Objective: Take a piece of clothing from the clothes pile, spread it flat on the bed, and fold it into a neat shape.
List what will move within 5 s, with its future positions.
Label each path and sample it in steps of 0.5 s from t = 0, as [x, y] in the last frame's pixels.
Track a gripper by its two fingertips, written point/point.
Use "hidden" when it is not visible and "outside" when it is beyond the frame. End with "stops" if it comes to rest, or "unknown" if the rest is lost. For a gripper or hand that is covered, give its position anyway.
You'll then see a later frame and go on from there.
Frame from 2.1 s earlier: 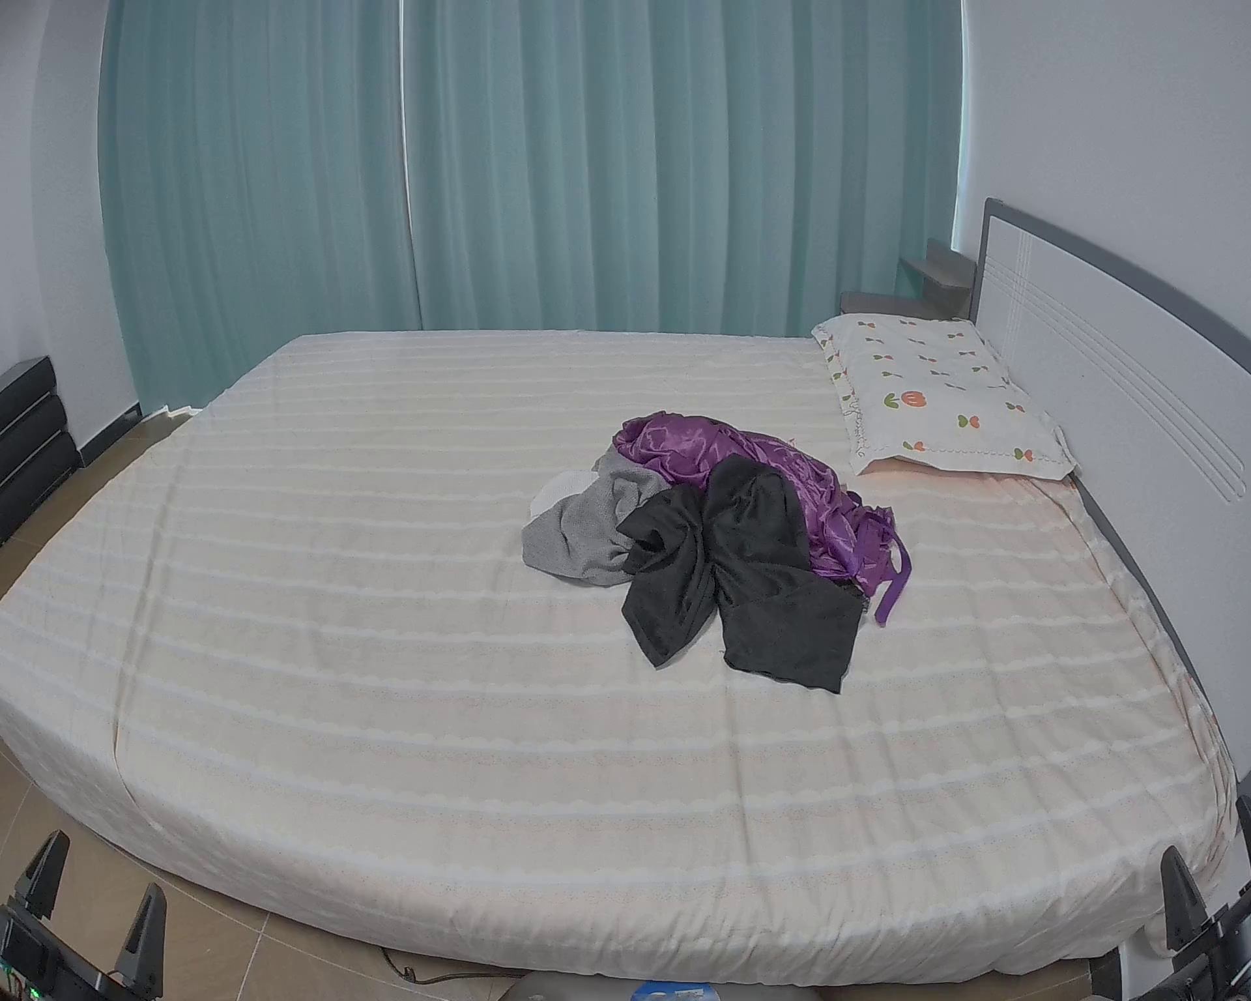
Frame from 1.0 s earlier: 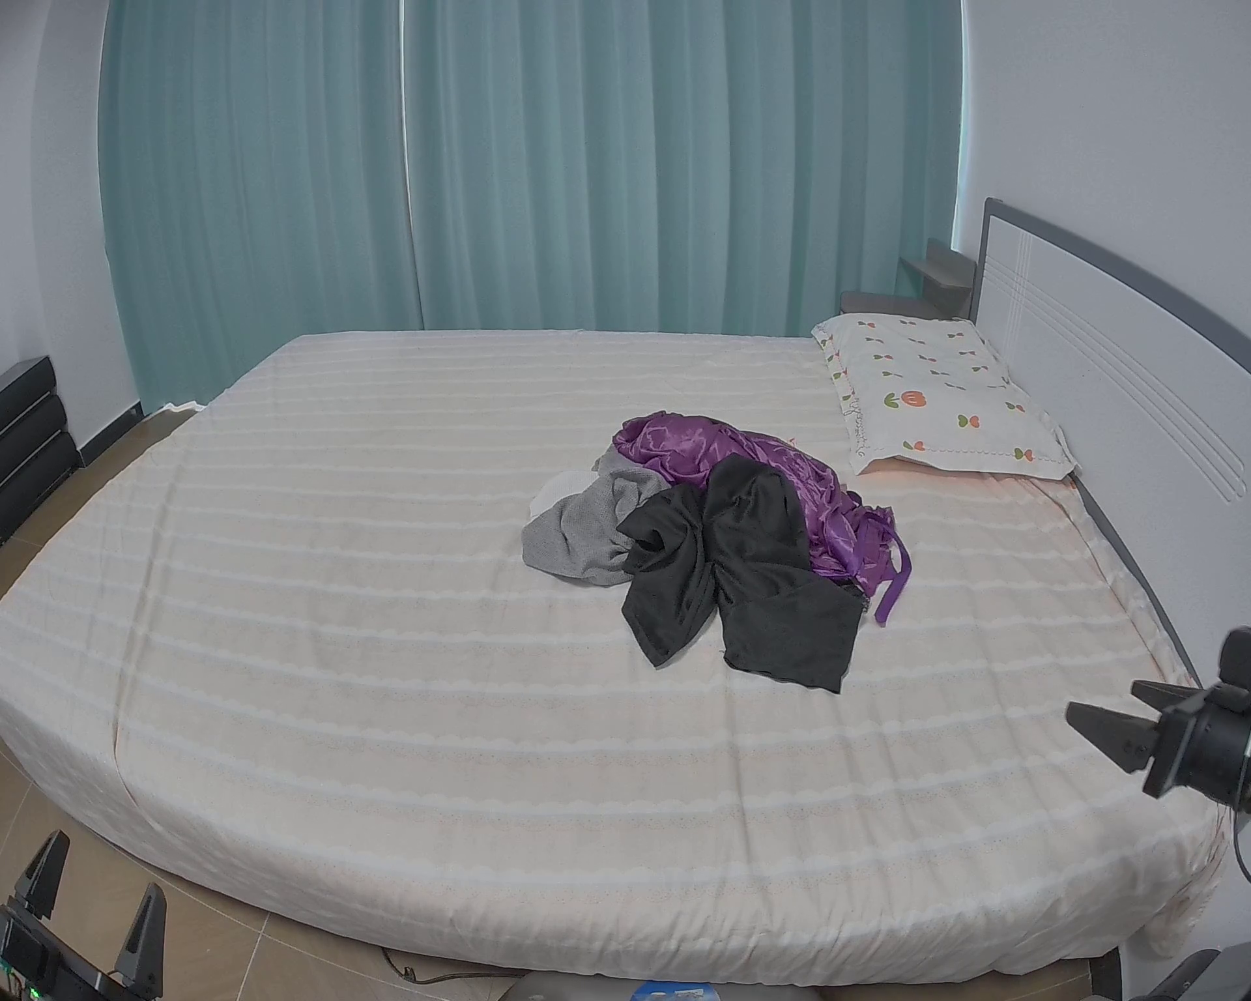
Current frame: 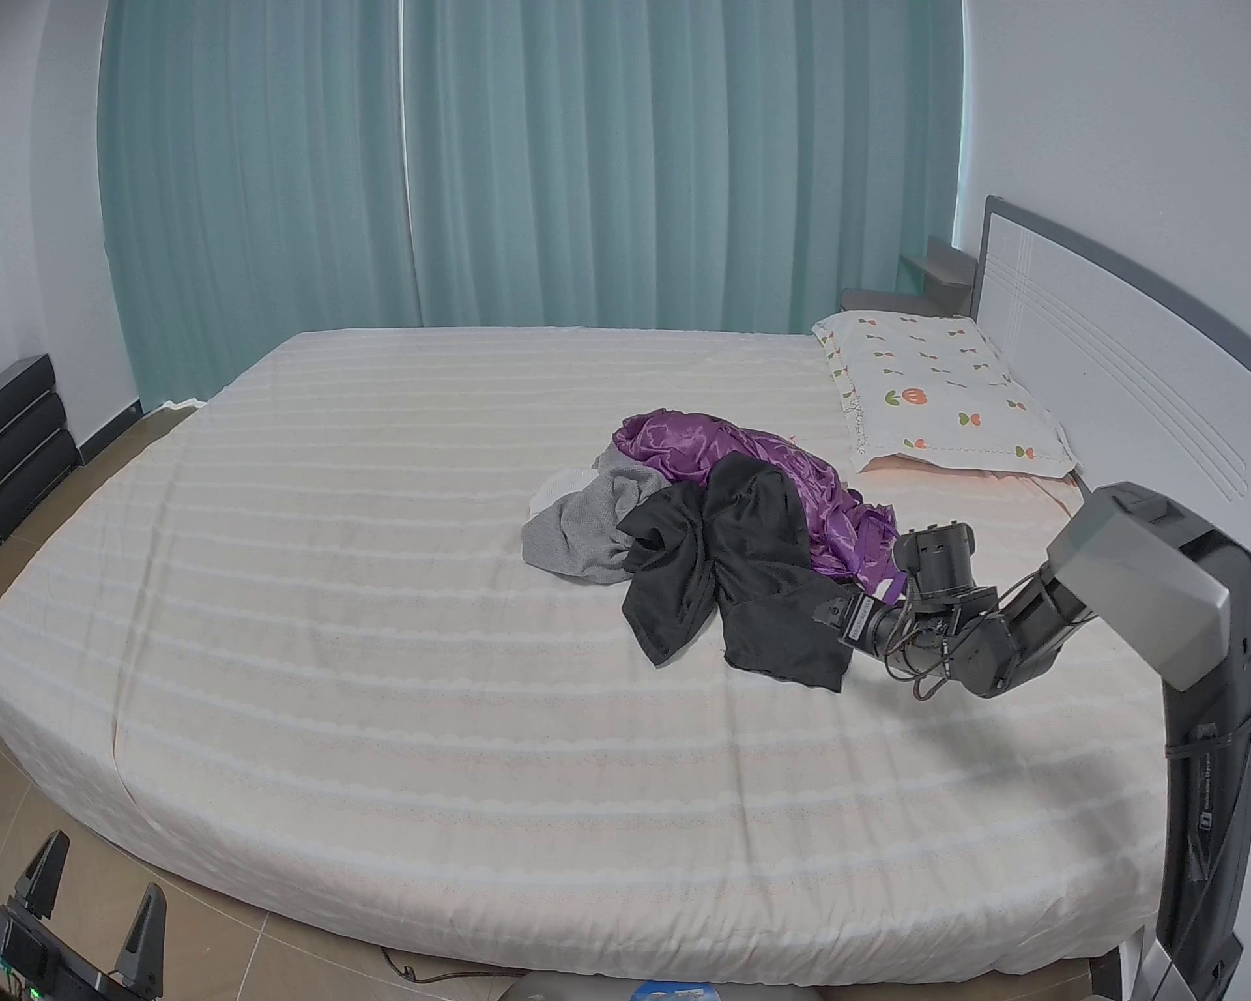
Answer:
black T-shirt: [743, 577] [743, 577] [742, 576] [740, 575] [746, 583] [763, 602] [785, 626] [808, 650] [816, 651] [822, 642] [825, 630]
robot's left gripper: [64, 834]/[154, 886] [64, 834]/[154, 886] [64, 834]/[154, 886] [64, 834]/[154, 886] [64, 834]/[154, 886] [64, 834]/[154, 886] [64, 834]/[154, 886] [64, 834]/[154, 886] [5, 730]/[75, 799] [204, 779]/[286, 846] [387, 770]/[476, 822]
robot's right gripper: [822, 616]/[889, 648] [810, 643]/[874, 674] [789, 629]/[853, 659] [805, 648]/[809, 651] [816, 658]/[820, 661] [863, 645]/[867, 649] [902, 599]/[905, 603] [930, 585]/[933, 589] [933, 565]/[935, 569] [933, 535]/[935, 538] [926, 494]/[929, 498]

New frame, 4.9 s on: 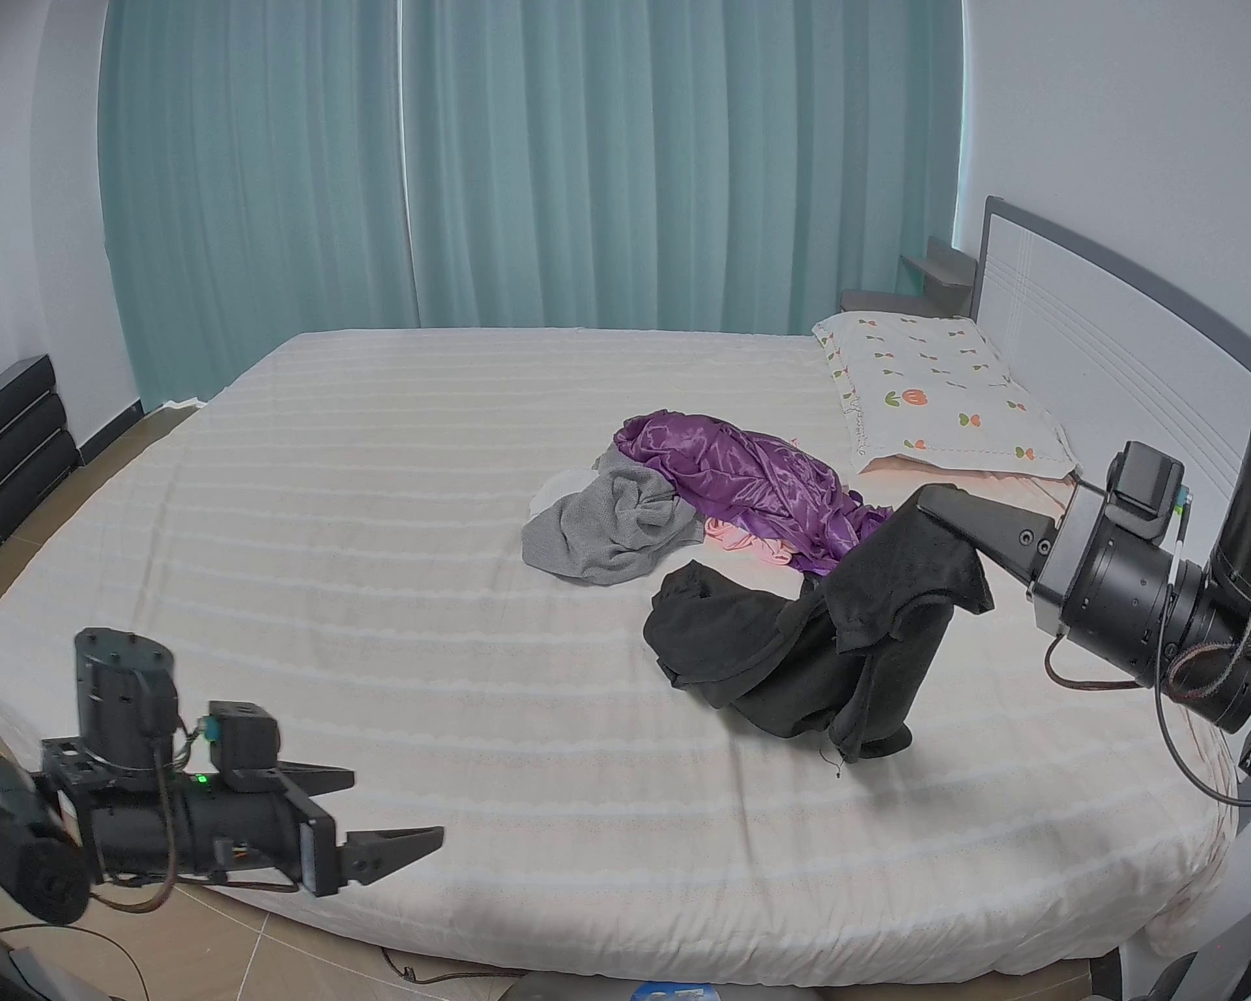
black T-shirt: [825, 632] [825, 628] [827, 627] [832, 626] [839, 626] [810, 599] [753, 504] [694, 630] [684, 698] [684, 682] [687, 669]
robot's left gripper: [349, 775]/[435, 831] [525, 741]/[618, 781] [607, 700]/[693, 729] [651, 667]/[730, 691] [688, 657]/[693, 657] [580, 623]/[586, 623] [454, 447]/[461, 444] [462, 563]/[468, 560] [510, 678]/[515, 676] [513, 689]/[518, 687] [513, 675]/[518, 672]
robot's right gripper: [928, 499]/[931, 503] [926, 486]/[929, 490] [929, 481]/[931, 485] [936, 474]/[939, 479] [949, 475]/[951, 479] [939, 450]/[942, 455] [958, 256]/[961, 261] [895, 478]/[898, 481] [850, 610]/[854, 613] stops

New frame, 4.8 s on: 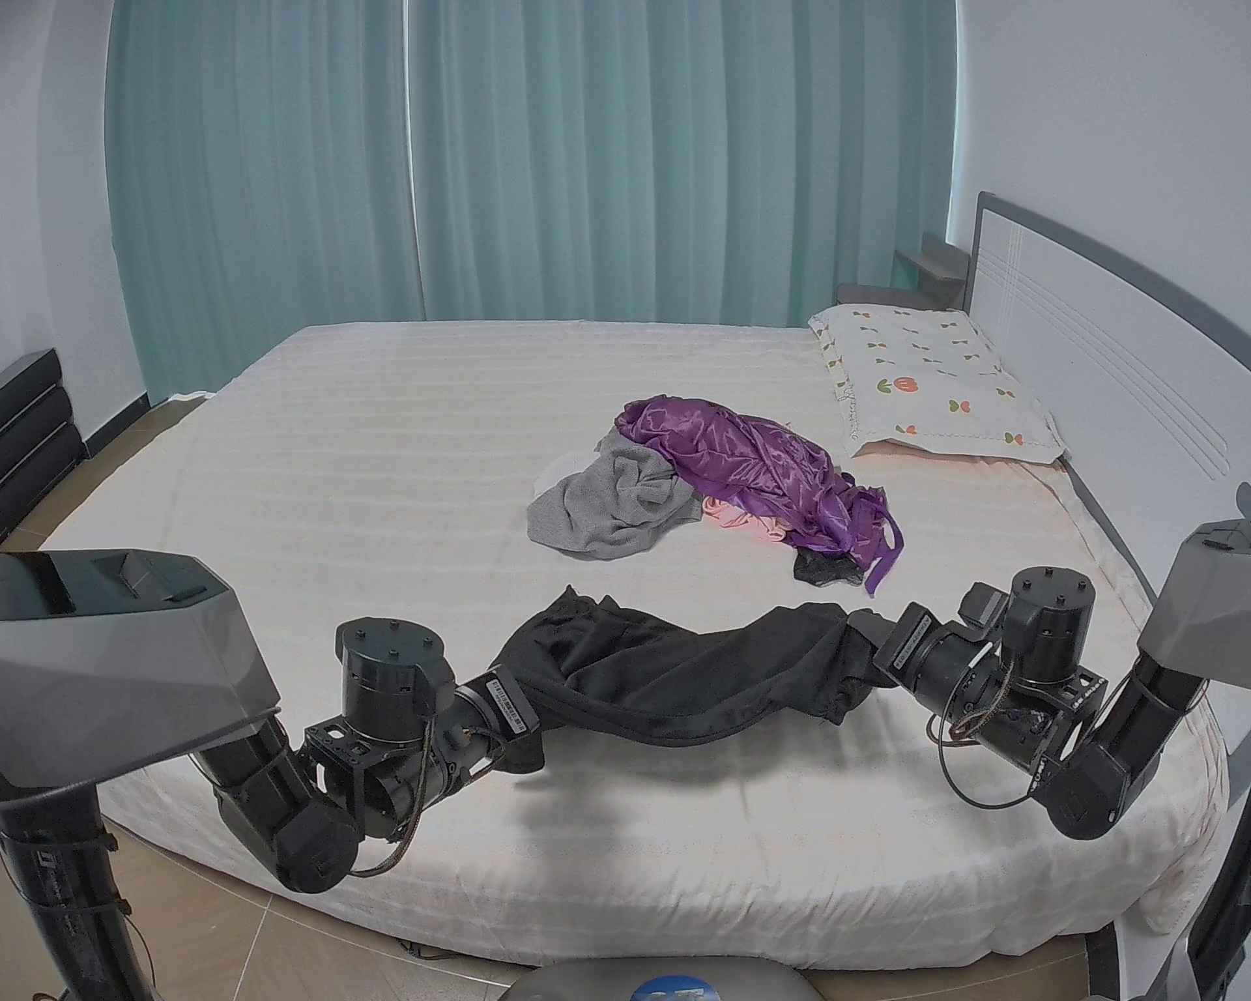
black T-shirt: [684, 673] [692, 663] [716, 666] [732, 672] [735, 677] [734, 681] [733, 686] [733, 689] [724, 669] [702, 621] [681, 573]
robot's left gripper: [512, 680]/[517, 678] [512, 670]/[517, 667] [510, 666]/[516, 663] [509, 661]/[514, 658] [508, 659]/[513, 656] [504, 649]/[509, 646] [498, 650]/[503, 646] [485, 651]/[490, 648] [464, 658]/[470, 655] [426, 602]/[433, 598] [420, 433]/[426, 428]
robot's right gripper: [855, 620]/[859, 623] [860, 599]/[864, 603] [862, 595]/[865, 598] [869, 589]/[873, 592] [869, 590]/[872, 593] [868, 590]/[871, 593] [862, 592]/[865, 595] [894, 609]/[898, 612] [949, 598]/[952, 602] [1032, 440]/[1034, 445] [1002, 289]/[1005, 295]

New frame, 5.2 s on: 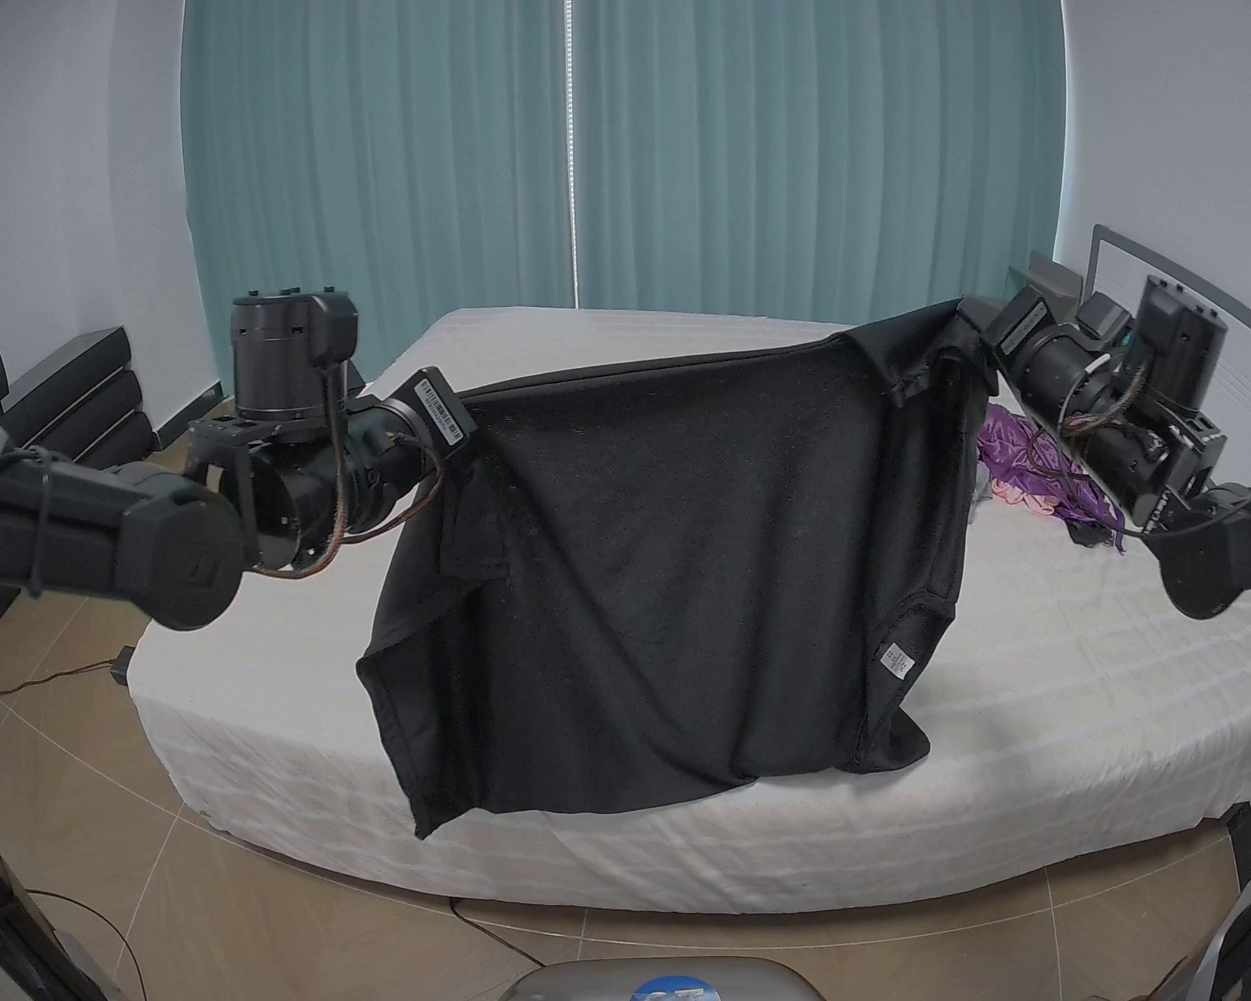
black T-shirt: [676, 565] [676, 637] [670, 682] [669, 698] [667, 710] [667, 717] [667, 724] [667, 722] [667, 718] [665, 697] [647, 686]
robot's left gripper: [446, 424]/[452, 419] [480, 463]/[485, 460] [522, 490]/[526, 487] [516, 555]/[566, 524] [468, 566]/[532, 525] [468, 607]/[536, 571] [467, 632]/[537, 598] [430, 671]/[494, 617] [415, 748]/[477, 692] [414, 766]/[469, 703] [416, 767]/[471, 704]
robot's right gripper: [969, 312]/[972, 317] [904, 375]/[908, 379] [872, 453]/[875, 456] [836, 507]/[884, 546] [877, 488]/[923, 541] [880, 512]/[924, 566] [874, 530]/[919, 584] [868, 589]/[914, 644] [893, 682]/[940, 736] [895, 702]/[933, 763] [892, 707]/[931, 767]

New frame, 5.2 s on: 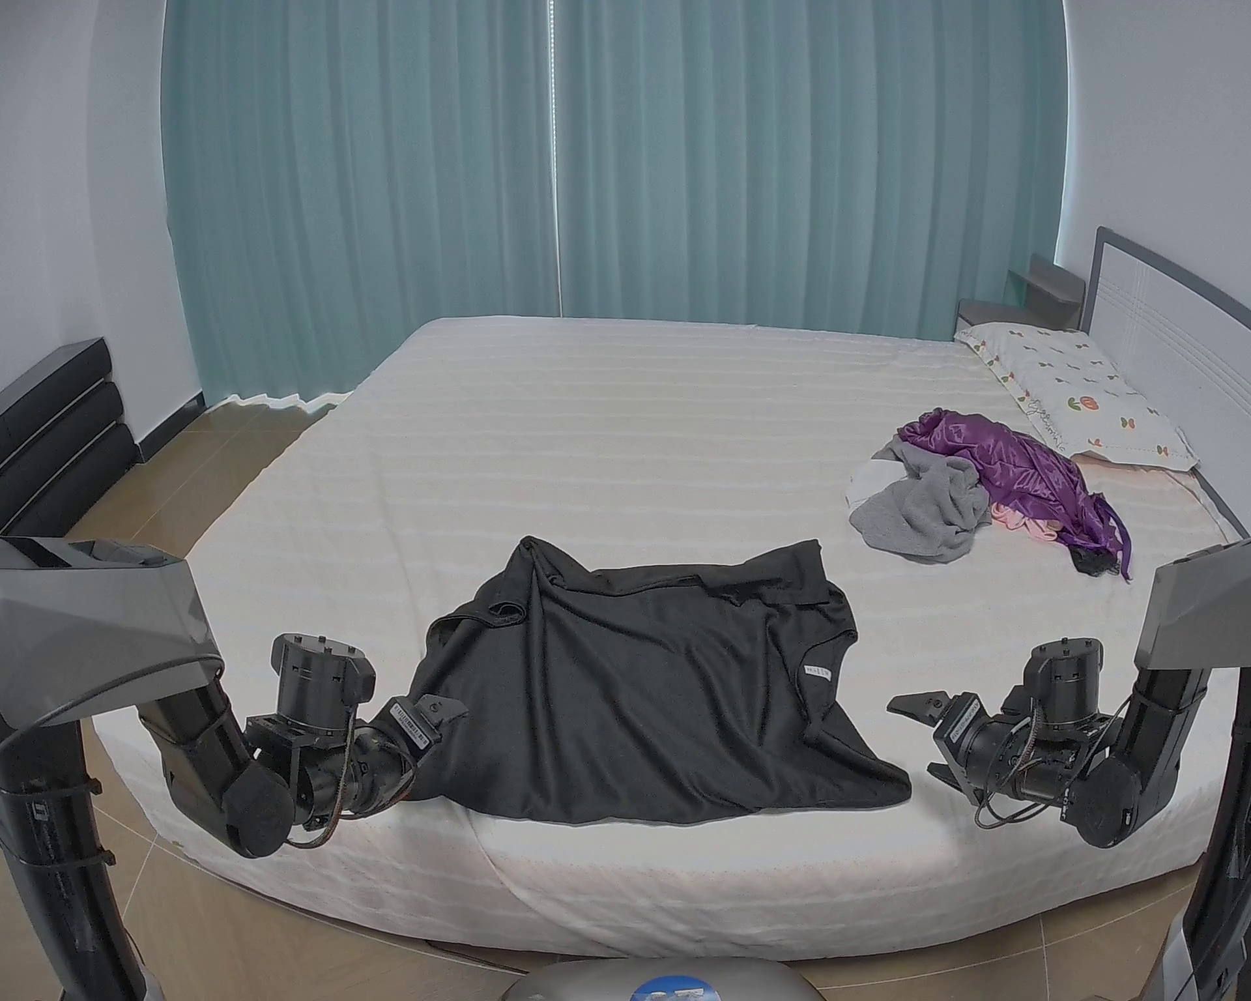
robot's left gripper: [401, 768]/[458, 706] [333, 814]/[393, 762] [320, 799]/[385, 757] [337, 788]/[385, 760] [342, 771]/[346, 768] [342, 771]/[346, 769] [342, 775]/[346, 772] [342, 772]/[346, 769] stops
robot's right gripper: [892, 707]/[931, 767] [892, 711]/[931, 771] [889, 715]/[929, 774] [886, 712]/[926, 770] [854, 743]/[909, 782] [822, 755]/[890, 764] [835, 772]/[872, 769] [854, 691]/[858, 691] [847, 600]/[851, 602] [822, 596]/[866, 630] [837, 669]/[893, 703]

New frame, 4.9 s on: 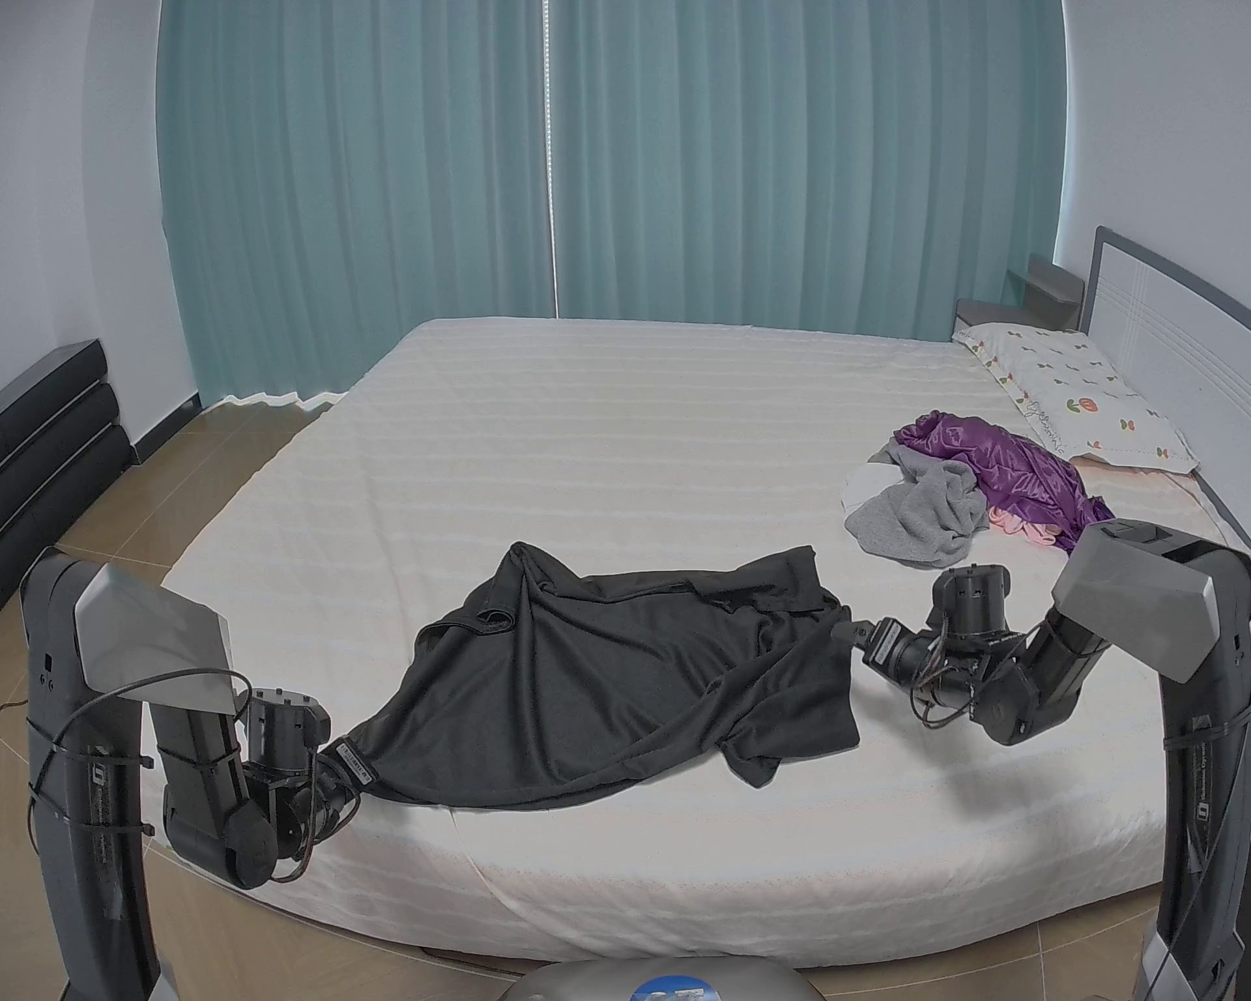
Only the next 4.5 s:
black T-shirt: [614, 678] [614, 678] [623, 686] [636, 697] [646, 710] [647, 723] stops
robot's left gripper: [346, 765]/[350, 762] [347, 766]/[351, 763] [347, 767]/[350, 764] [348, 776]/[352, 774] [343, 780]/[348, 778] [346, 792]/[351, 790] [347, 799]/[352, 797] [347, 810]/[352, 808] [355, 827]/[360, 826] [311, 808]/[386, 778]
robot's right gripper: [837, 633]/[891, 672] [815, 711]/[875, 740] [845, 727]/[848, 729] [904, 772]/[907, 774] [957, 827]/[961, 828] [902, 817]/[968, 829] [869, 790]/[939, 804] [923, 807]/[927, 808] [937, 808]/[950, 812] [902, 746]/[953, 790]

